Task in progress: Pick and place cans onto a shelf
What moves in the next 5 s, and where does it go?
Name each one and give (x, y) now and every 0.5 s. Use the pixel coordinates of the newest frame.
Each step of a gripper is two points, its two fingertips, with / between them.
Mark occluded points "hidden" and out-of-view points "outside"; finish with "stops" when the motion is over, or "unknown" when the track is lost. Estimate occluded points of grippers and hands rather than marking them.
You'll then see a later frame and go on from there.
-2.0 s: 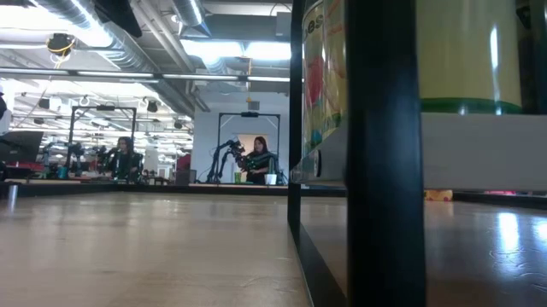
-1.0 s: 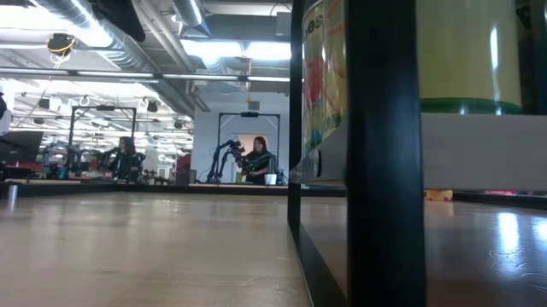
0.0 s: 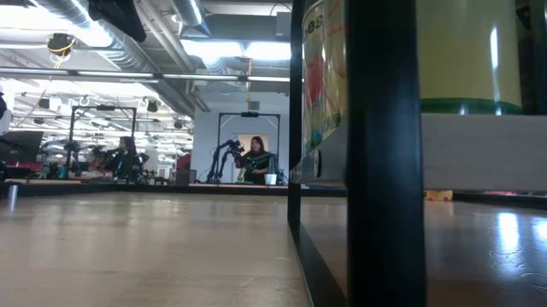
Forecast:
robot's left gripper: (144, 41)/(146, 39) (144, 40)/(145, 38) (210, 43)/(212, 40) (237, 88)/(239, 86) (238, 88)/(238, 86) (237, 89)/(238, 87) (235, 90)/(236, 89) (239, 87)/(239, 86) (243, 84)/(244, 83) (252, 104)/(253, 103) (252, 105)/(253, 104)
robot's right gripper: (431, 101)/(432, 102) (429, 126)/(431, 126) (428, 113)/(430, 113) (418, 127)/(421, 127) (420, 158)/(429, 157) (431, 174)/(440, 172) (425, 169)/(435, 169) (416, 134)/(425, 135) (426, 125)/(435, 126) (413, 126)/(422, 126) (408, 144)/(418, 145)

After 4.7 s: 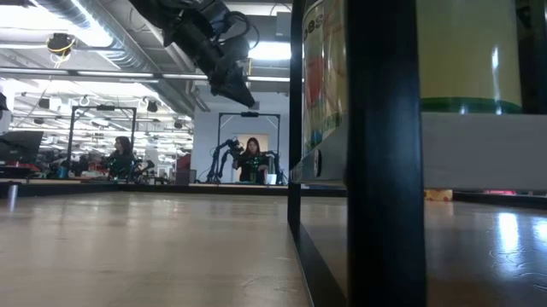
robot's right gripper: (409, 133)/(418, 134) (403, 143)/(413, 145) (413, 161)/(422, 160) (423, 179)/(432, 178) (427, 189)/(436, 187) (424, 188)/(433, 186) (427, 196)/(436, 194) (427, 196)/(435, 195) (430, 195)/(431, 195) (427, 188)/(427, 188) (409, 170)/(410, 170)

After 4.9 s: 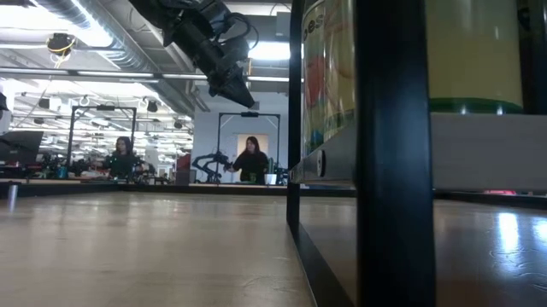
robot's left gripper: (251, 105)/(253, 104) (251, 105)/(252, 104) (257, 99)/(256, 97) (265, 87)/(262, 86) (266, 87)/(263, 86) (266, 87)/(263, 86) (266, 87)/(263, 86) (266, 87)/(263, 86) (266, 87)/(263, 86) (267, 86)/(264, 85) (253, 23)/(253, 23)
robot's right gripper: (413, 175)/(413, 175) (405, 144)/(405, 144) (429, 119)/(429, 119) (481, 88)/(480, 88) outside outside outside outside outside outside outside

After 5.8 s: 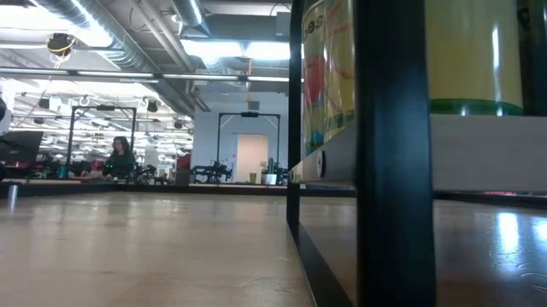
robot's left gripper: outside outside outside outside outside outside (131, 12)/(131, 12) (140, 47)/(140, 47) (144, 65)/(144, 65) stops
robot's right gripper: outside outside outside outside outside outside (472, 17)/(472, 17) (469, 47)/(469, 48) (470, 48)/(470, 48) (477, 59)/(476, 59) (479, 77)/(478, 77)

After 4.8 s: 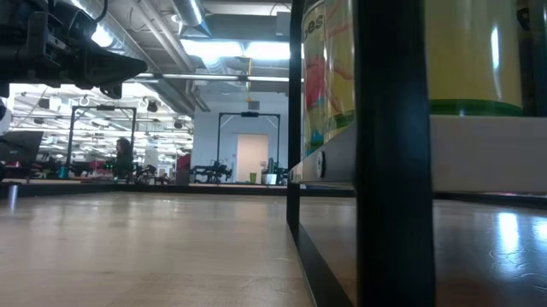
robot's left gripper: (144, 64)/(144, 64) (146, 80)/(146, 80) (150, 90)/(150, 90) stops

